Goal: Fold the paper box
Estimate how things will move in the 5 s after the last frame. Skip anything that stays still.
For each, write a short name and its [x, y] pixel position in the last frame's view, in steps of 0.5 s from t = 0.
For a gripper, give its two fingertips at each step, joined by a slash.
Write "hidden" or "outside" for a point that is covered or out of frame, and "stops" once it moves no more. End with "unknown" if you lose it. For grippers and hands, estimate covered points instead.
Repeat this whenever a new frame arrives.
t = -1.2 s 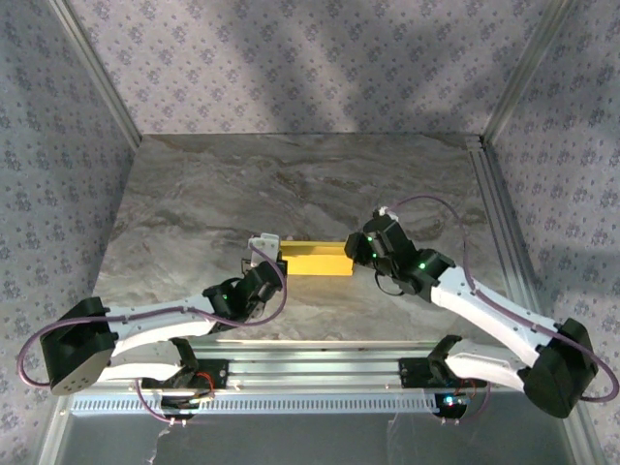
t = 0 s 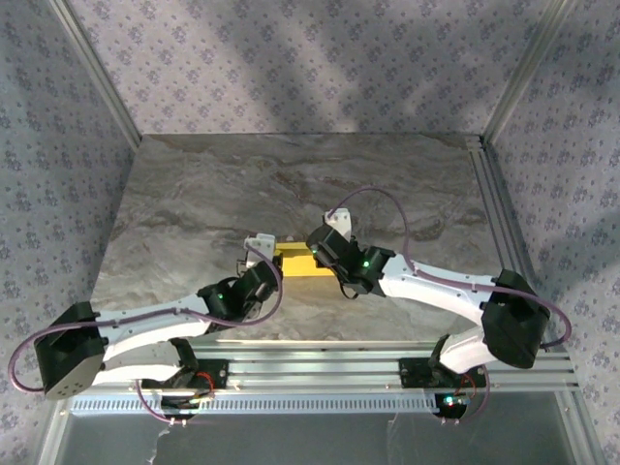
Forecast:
robot's left gripper: [264, 250]/[275, 252] [252, 261]/[271, 263] [253, 256]/[274, 247] [266, 257]/[279, 248] [259, 259]/[273, 247] [274, 251]/[286, 243] stops
robot's right gripper: [326, 242]/[329, 241] [326, 241]/[329, 241] [326, 242]/[328, 241] [326, 241]/[328, 241] [326, 241]/[328, 241] [327, 241]/[328, 241] [324, 242]/[331, 242] [361, 239]/[362, 239] [357, 243]/[357, 243] stops

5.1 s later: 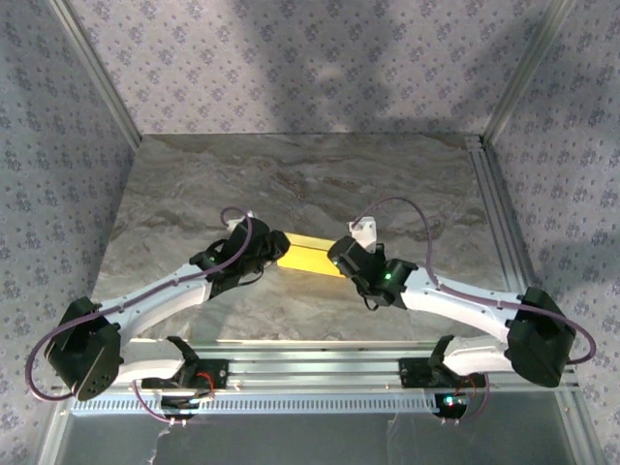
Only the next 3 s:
yellow paper box: [315, 256] [315, 258] [313, 263] [314, 270] stops
robot's left gripper: [275, 248]/[284, 242] [274, 252]/[283, 245] [271, 264]/[280, 257] [265, 291]/[275, 284] [211, 248]/[240, 232] [170, 243]/[206, 236] [171, 233]/[204, 228]
robot's right gripper: [356, 247]/[356, 247] [355, 252]/[369, 250] [353, 261]/[369, 269] [353, 254]/[374, 264] [399, 223]/[436, 232] [416, 237]/[450, 240] [412, 223]/[445, 224]

